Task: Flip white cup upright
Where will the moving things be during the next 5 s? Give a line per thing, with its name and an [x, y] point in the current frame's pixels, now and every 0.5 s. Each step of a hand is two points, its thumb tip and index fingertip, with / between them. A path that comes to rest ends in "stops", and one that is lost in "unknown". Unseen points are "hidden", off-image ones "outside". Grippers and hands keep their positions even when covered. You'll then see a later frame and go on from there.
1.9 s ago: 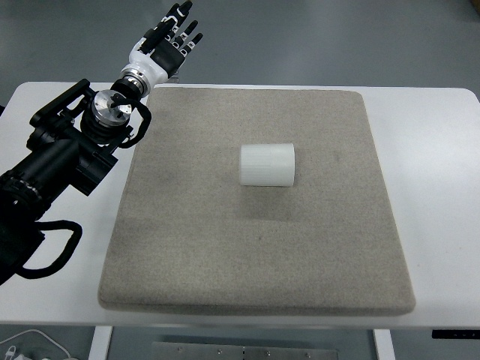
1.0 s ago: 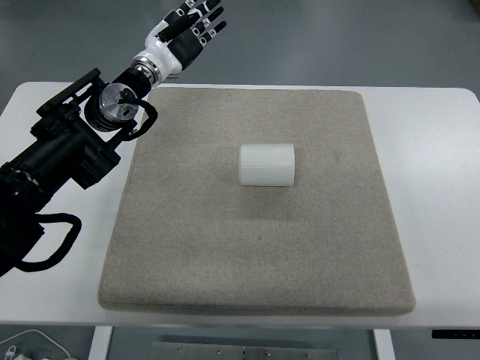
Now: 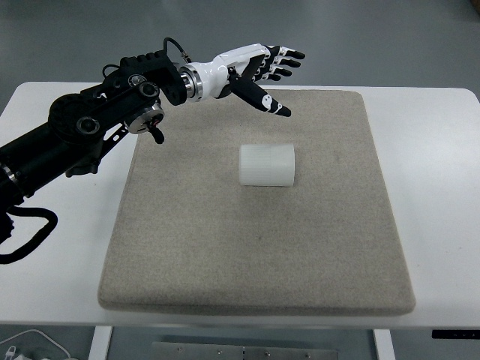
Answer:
white cup: [267, 165] [267, 165] [267, 165] [267, 165] [266, 166] [265, 167] [264, 167] [271, 154] [280, 126] [267, 93] [260, 81]
black and white robot hand: [289, 114]/[304, 56] [262, 154]/[295, 102] [252, 169]/[290, 125] [261, 178]/[298, 137] [267, 185]/[303, 148] [271, 187]/[301, 159] [269, 187]/[299, 160] [278, 171]/[304, 140] [287, 135]/[304, 100] [272, 96]/[276, 57] [262, 87]/[263, 42]

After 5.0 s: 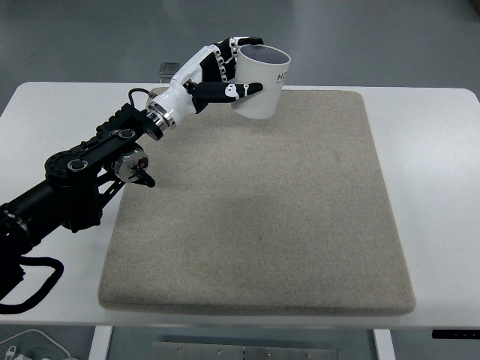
white cup: [260, 81] [244, 81] [235, 101] [240, 124] [239, 128] [238, 132] [238, 134] [240, 129] [236, 131] stops
black and white robot hand: [262, 87]/[263, 41] [247, 88]/[240, 42] [240, 108]/[232, 64] [245, 134]/[239, 90] [245, 137]/[239, 94] [245, 141]/[239, 99] [245, 143]/[239, 100] [248, 138]/[238, 91] [249, 134]/[235, 79] [239, 112]/[217, 57] [226, 63]/[191, 15]

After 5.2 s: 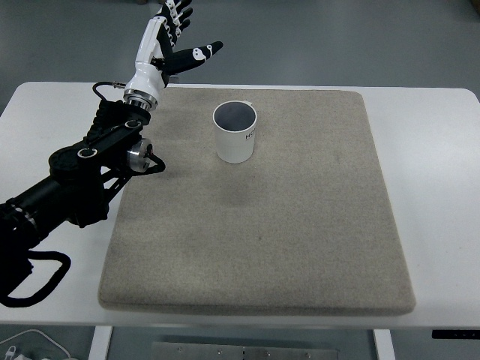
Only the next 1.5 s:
black and white robot hand: [222, 44]/[182, 0] [201, 38]/[170, 9] [175, 38]/[156, 20] [145, 47]/[143, 31]

